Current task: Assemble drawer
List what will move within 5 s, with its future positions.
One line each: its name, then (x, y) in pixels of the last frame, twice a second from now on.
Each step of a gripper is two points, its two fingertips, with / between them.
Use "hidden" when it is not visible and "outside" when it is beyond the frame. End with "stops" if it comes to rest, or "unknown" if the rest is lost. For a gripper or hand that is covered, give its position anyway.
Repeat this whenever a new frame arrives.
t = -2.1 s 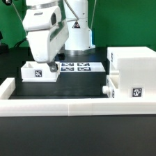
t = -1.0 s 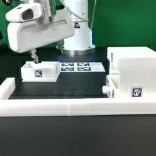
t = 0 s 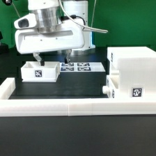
white drawer with knob: (40, 71) (40, 71) (40, 71) (40, 71) (41, 72) (42, 72) (43, 71) (44, 71) (47, 70) (53, 69) (61, 69)
gripper: (44, 66)/(65, 64) (50, 73)/(70, 71) (51, 75)/(72, 74) (47, 75)/(67, 74) (53, 75)/(61, 74) (56, 74)/(57, 74) (58, 72)/(59, 72) (59, 69)/(60, 69) (58, 68)/(60, 68) (59, 68)/(60, 67) (63, 67)/(63, 67)

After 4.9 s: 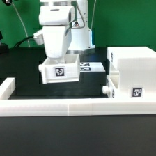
white drawer with knob: (61, 69) (63, 69) (73, 71) (73, 72) (72, 73) (79, 72) (88, 71) (89, 72) (89, 72) (89, 72) (90, 74)
gripper: (62, 67)/(62, 67) (63, 68)/(63, 67) (70, 69)/(70, 69) (64, 70)/(64, 69) (70, 71)/(70, 70) (77, 70)/(77, 70) (83, 70)/(83, 69) (85, 70)/(85, 70) (84, 70)/(84, 69) (84, 70)/(84, 69) (85, 72)/(85, 72)

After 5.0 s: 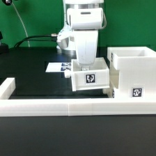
white drawer with knob: (90, 74) (95, 75) (95, 75) (96, 74) (97, 74) (98, 74) stops
gripper: (85, 72)/(85, 72) (91, 72)/(91, 71) (91, 72)/(91, 72) (91, 71)/(91, 71) (91, 72)/(91, 71) (91, 72)/(91, 71) (92, 72)/(91, 71) (93, 72)/(93, 72) (92, 72)/(92, 72) (93, 72)/(93, 72) (94, 73)/(94, 72)

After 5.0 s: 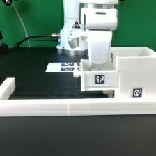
white drawer with knob: (99, 75) (104, 74) (103, 75) (103, 75) (103, 75) (103, 75) (105, 75) (106, 75) (106, 75) (106, 75) (107, 74)
gripper: (94, 73)/(94, 72) (95, 72)/(95, 72) (95, 72)/(94, 72) (96, 68)/(93, 61) (79, 58)/(74, 52) (64, 68)/(60, 60) (74, 78)/(72, 67) (76, 77)/(78, 67) (72, 79)/(76, 69) (69, 78)/(70, 67) (73, 76)/(70, 66)

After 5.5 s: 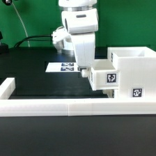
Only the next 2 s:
white drawer with knob: (108, 74) (116, 74) (116, 74) (122, 74) (129, 74)
gripper: (83, 75)/(80, 65) (92, 74)/(89, 64) (81, 75)/(80, 65) (90, 76)/(90, 65) (100, 78)/(99, 67)

